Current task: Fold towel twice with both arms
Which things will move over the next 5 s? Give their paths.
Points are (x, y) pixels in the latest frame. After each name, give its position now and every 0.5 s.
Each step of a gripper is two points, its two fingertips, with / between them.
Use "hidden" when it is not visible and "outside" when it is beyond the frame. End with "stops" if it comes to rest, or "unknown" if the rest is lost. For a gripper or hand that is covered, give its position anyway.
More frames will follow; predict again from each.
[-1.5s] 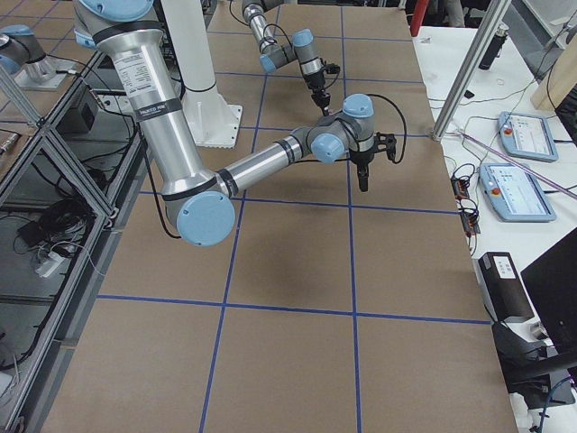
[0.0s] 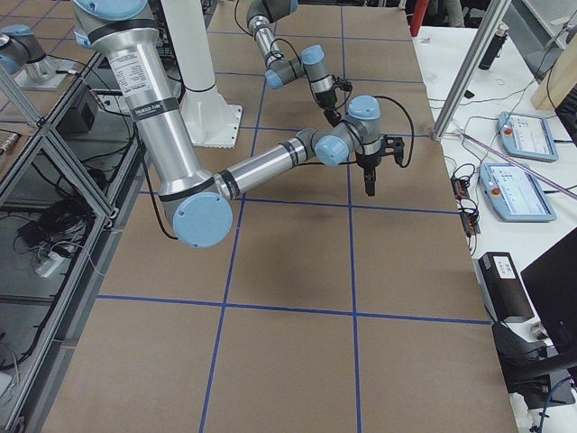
robot's left gripper: (340, 133)/(340, 133) (343, 135)/(343, 135) (344, 137)/(344, 137) (343, 139)/(344, 139) (342, 141)/(342, 141) (342, 142)/(342, 142) (340, 137)/(345, 143) (342, 129)/(347, 136) (348, 93)/(349, 104) (352, 52)/(349, 65) (356, 19)/(350, 30)
robot's right gripper: (371, 174)/(371, 194) (371, 174)/(372, 194) (371, 174)/(372, 194) (371, 174)/(372, 194) (371, 174)/(372, 194) (371, 174)/(372, 194) (371, 174)/(372, 194) (371, 174)/(372, 194) (376, 185)/(379, 206) (377, 203)/(385, 225) (368, 234)/(380, 261)

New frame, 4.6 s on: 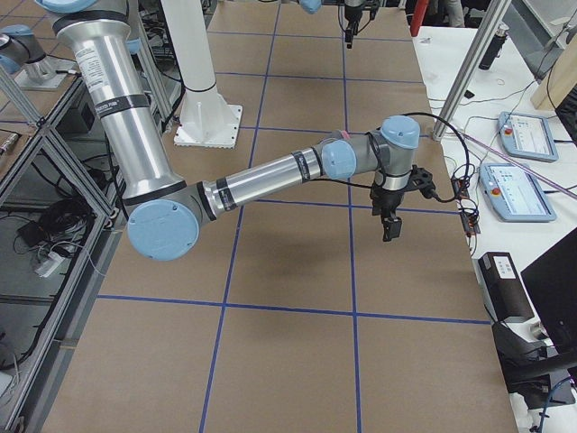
robot's left gripper: (353, 44)/(349, 56) (355, 11)/(349, 22) outside outside outside outside outside stops
robot's right gripper: (377, 208)/(386, 231) (363, 245)/(374, 274) (333, 280)/(339, 313) (317, 283)/(319, 316) (312, 284)/(313, 317) stops

